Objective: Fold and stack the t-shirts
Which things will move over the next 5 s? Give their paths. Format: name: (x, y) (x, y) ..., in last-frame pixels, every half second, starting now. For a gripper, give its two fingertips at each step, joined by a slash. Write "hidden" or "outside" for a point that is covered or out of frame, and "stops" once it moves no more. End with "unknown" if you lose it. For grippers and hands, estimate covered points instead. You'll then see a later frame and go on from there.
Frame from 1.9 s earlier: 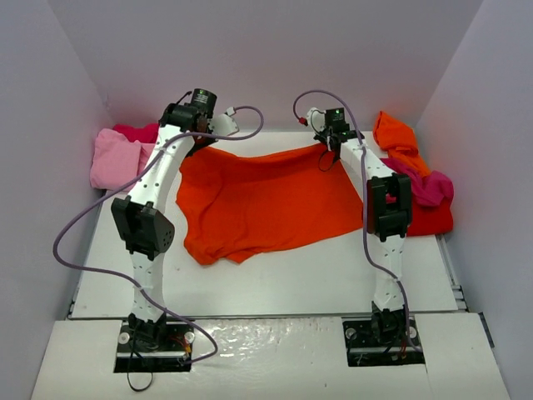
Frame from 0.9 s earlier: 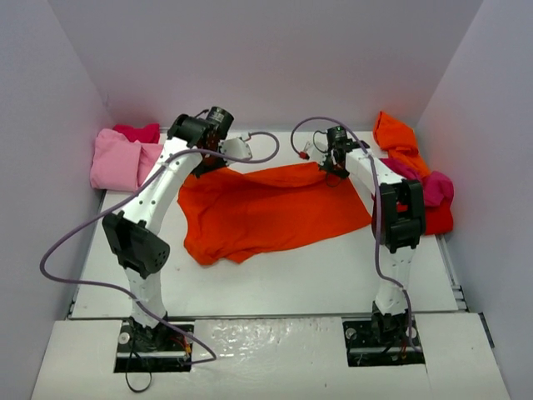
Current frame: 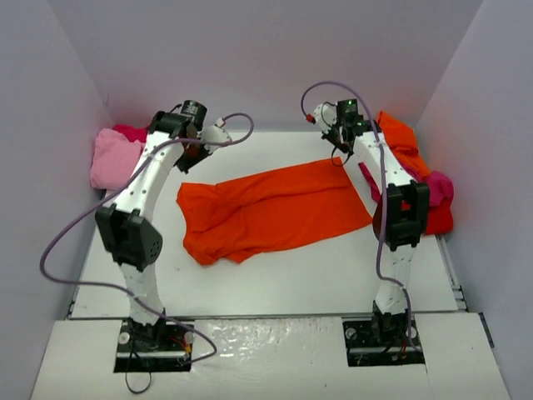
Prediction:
orange t-shirt: (268, 209) (268, 209) (265, 209) (261, 208) (264, 202) (267, 196) stops
robot's left gripper: (185, 169)/(186, 171) (207, 194)/(208, 195) (200, 195)/(201, 196) (171, 198)/(172, 198) (169, 188)/(172, 189) (167, 173)/(180, 180) (157, 138)/(175, 146) (179, 221)/(184, 230) (200, 223)/(202, 233) (209, 236)/(207, 246) (216, 227)/(214, 237)
robot's right gripper: (343, 146)/(344, 144) (326, 169)/(328, 168) (320, 167)/(321, 166) (330, 162)/(332, 161) (331, 157)/(333, 156) (336, 155)/(338, 154) (341, 137)/(360, 128) (360, 158)/(363, 156) (334, 195)/(336, 193) (332, 200)/(334, 199) (331, 203)/(334, 201)

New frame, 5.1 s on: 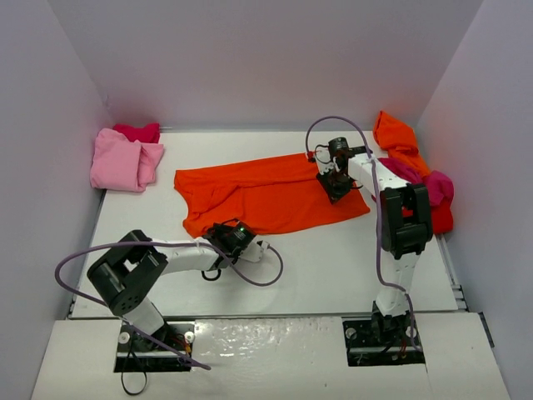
orange t-shirt: (268, 196) (268, 196) (268, 196) (268, 196) (268, 196) (268, 196) (268, 196) (269, 195) (275, 204) (268, 210) (266, 211)
robot's left gripper: (215, 225)/(213, 235) (209, 223)/(207, 236) (200, 217)/(199, 231) (213, 220)/(212, 234) (226, 226)/(225, 240) (229, 230)/(228, 244) (232, 231)/(231, 241) (232, 230)/(232, 232) (237, 216)/(237, 219) (231, 229)/(230, 246) (229, 252)/(226, 267)

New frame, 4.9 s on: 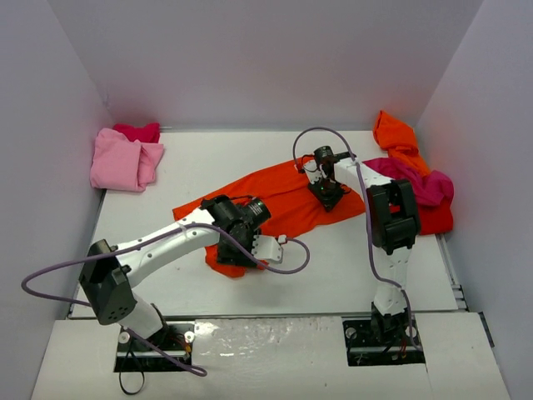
robot's left gripper: (229, 247)/(227, 262) (236, 259)/(233, 276) (249, 257)/(245, 274) (246, 261)/(243, 274) (233, 261)/(233, 263) (236, 232)/(235, 235) (223, 214)/(225, 235) (251, 232)/(246, 255) (252, 251)/(245, 273) (252, 255)/(249, 264) (276, 251)/(275, 253)

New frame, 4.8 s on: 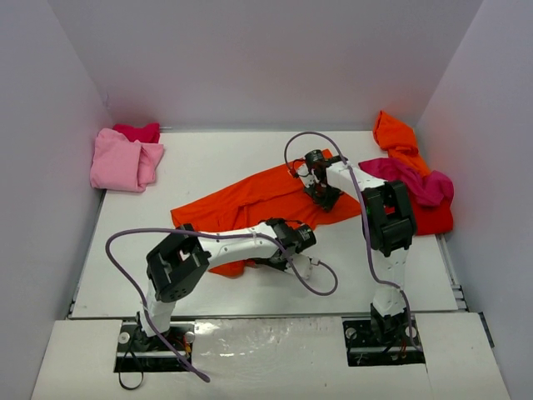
orange t-shirt: (264, 212) (267, 216) (270, 221) (272, 225) (270, 224) (269, 224) (264, 219) (265, 214) (271, 212) stops
robot's left gripper: (259, 253)/(258, 255) (289, 244)/(287, 249) (286, 238)/(279, 262) (255, 206)/(255, 208) (235, 234)/(235, 235) (227, 256)/(227, 257) (196, 232)/(197, 233) (189, 212)/(190, 213) (181, 194)/(191, 202) (206, 205)/(212, 221) (218, 255)/(219, 269)
robot's right gripper: (327, 211)/(330, 209) (327, 211)/(330, 208) (328, 211)/(331, 208) (329, 211)/(331, 208) (324, 194)/(326, 193) (319, 202)/(321, 201) (324, 205)/(325, 204) (325, 214)/(326, 212) (326, 213)/(328, 211) (333, 199)/(338, 194) (332, 198)/(337, 193)

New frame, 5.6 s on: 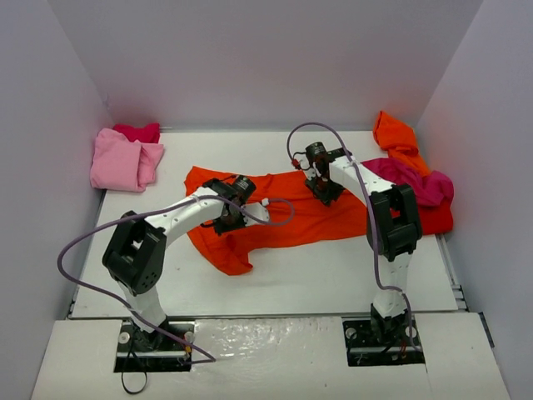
robot's left gripper: (219, 230)/(220, 232) (220, 232)/(220, 234) (259, 249)/(259, 251) (235, 222)/(236, 224) (217, 232)/(218, 234) (240, 255)/(239, 257) (264, 254)/(264, 256) (248, 270)/(247, 275) (246, 270)/(245, 275) (234, 281)/(234, 283) (206, 255)/(206, 257)
robot's right gripper: (329, 205)/(334, 200) (328, 206)/(334, 201) (328, 209)/(333, 204) (326, 209)/(332, 204) (326, 209)/(331, 205) (326, 210)/(331, 205) (327, 210)/(332, 205) (326, 211)/(332, 206) (326, 212)/(331, 207) (327, 215)/(331, 210) (331, 215)/(333, 213)

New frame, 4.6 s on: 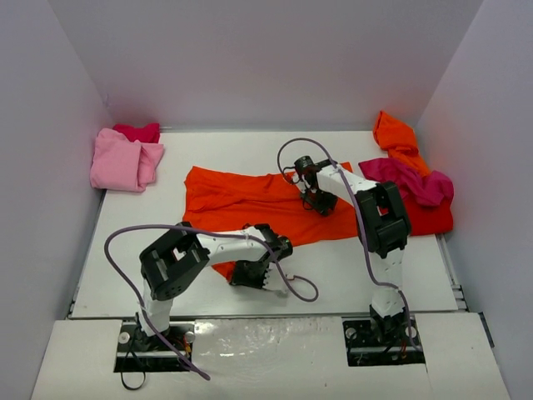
robot's left gripper: (232, 282)/(231, 284) (205, 252)/(205, 254) (206, 229)/(205, 243) (208, 213)/(211, 232) (221, 238)/(226, 252) (213, 245)/(215, 257) (214, 237)/(216, 248) (214, 238)/(215, 247) (213, 238)/(214, 250) stops
robot's right gripper: (327, 215)/(332, 210) (331, 215)/(333, 213) (332, 215)/(336, 209) (339, 201)/(346, 194) (338, 197)/(345, 190) (345, 213)/(351, 207) (345, 213)/(351, 206) (345, 215)/(351, 209) (343, 216)/(349, 209) stops

